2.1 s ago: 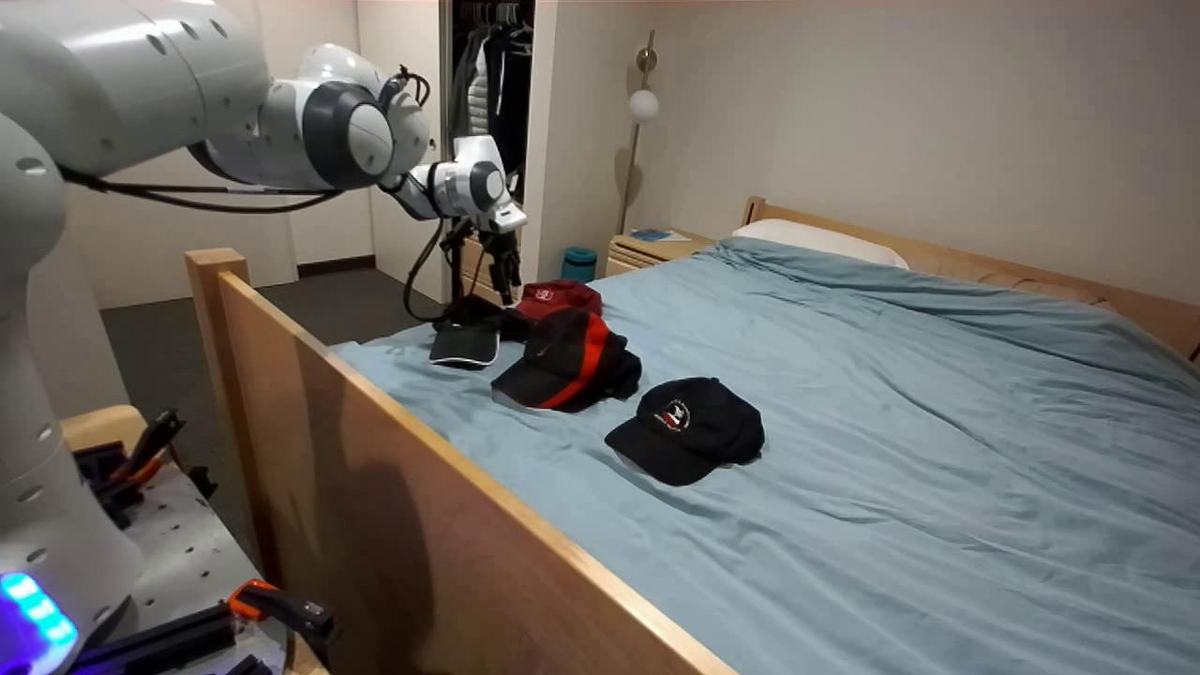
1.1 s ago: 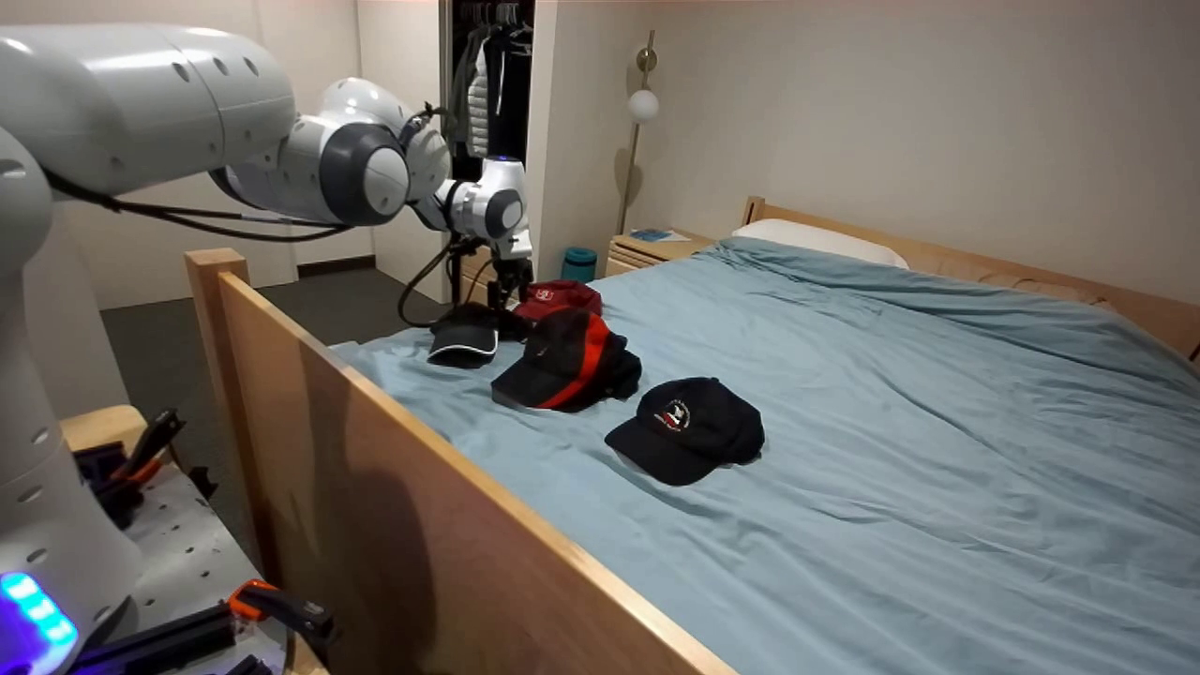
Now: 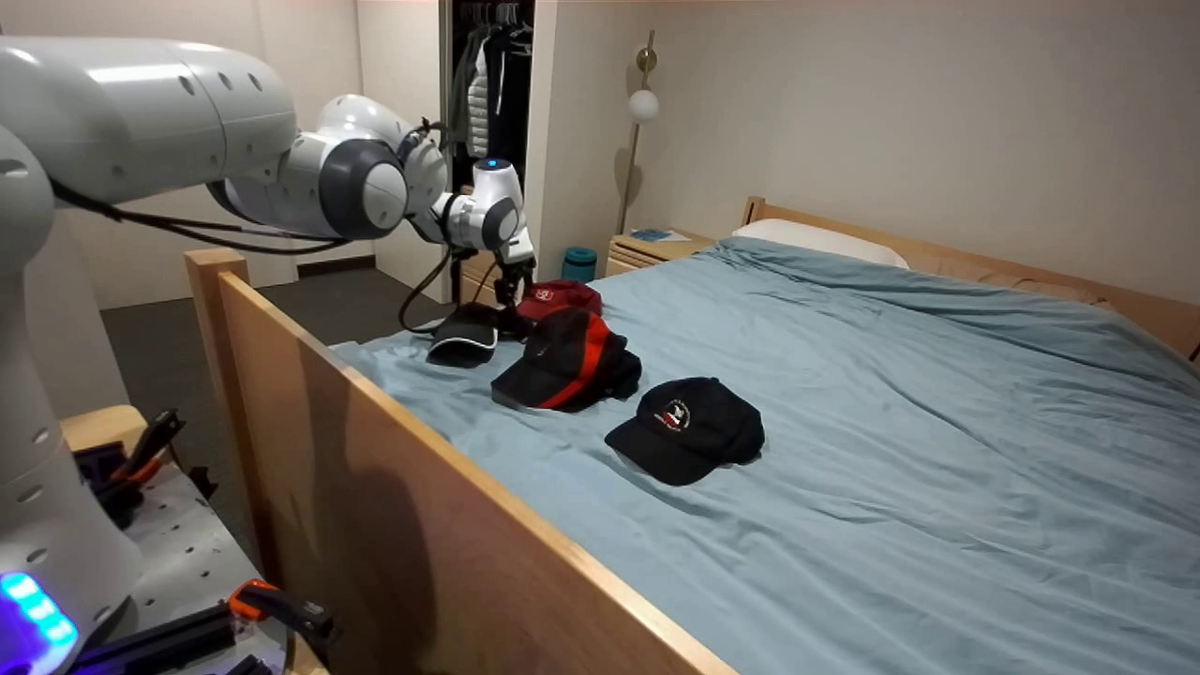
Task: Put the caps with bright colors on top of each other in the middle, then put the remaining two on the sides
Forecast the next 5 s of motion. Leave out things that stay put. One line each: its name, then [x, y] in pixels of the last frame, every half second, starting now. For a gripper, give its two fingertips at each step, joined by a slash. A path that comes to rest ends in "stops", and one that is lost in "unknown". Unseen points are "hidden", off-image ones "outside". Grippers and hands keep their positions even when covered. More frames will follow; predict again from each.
dark red cap: [557, 304] [558, 304] [559, 304] [563, 300] [564, 300] [564, 300] [565, 299] [568, 297] [569, 296] [574, 291] [596, 276]
gripper: [513, 310]/[529, 287] [511, 318]/[527, 296] [520, 309]/[534, 284] [528, 301]/[534, 288] [531, 309]/[541, 291] [530, 322]/[547, 298] [532, 317]/[549, 291] [539, 304]/[552, 277] [546, 292]/[551, 279] [551, 261]/[552, 260] [596, 237]/[597, 235]

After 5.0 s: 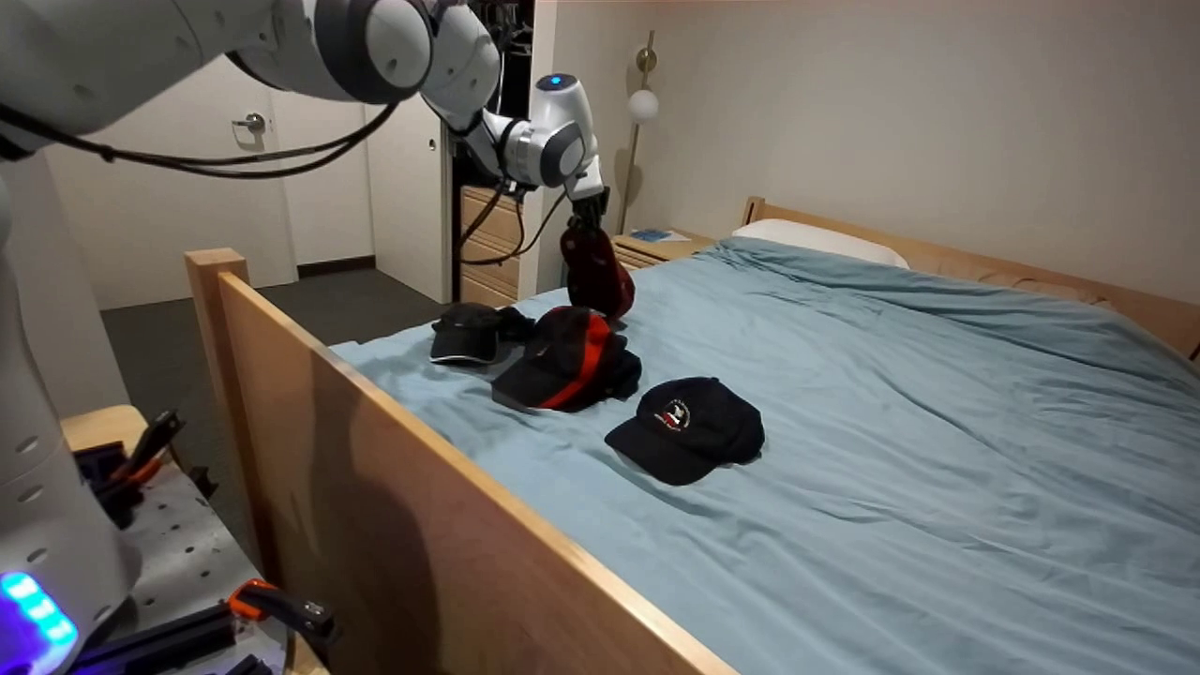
dark red cap: [596, 276] [615, 262] [634, 249] [638, 233] [610, 274] [586, 313] [575, 337] [553, 337] [558, 352] [568, 359] [564, 361]
gripper: [596, 237]/[597, 235] [597, 235]/[599, 233] [621, 217]/[623, 215] [634, 176]/[636, 174] [603, 219]/[605, 217] [561, 249]/[563, 247] [563, 293]/[565, 291] [533, 296]/[535, 294] [566, 328]/[569, 326] [558, 359]/[574, 346] [528, 344]/[566, 327]

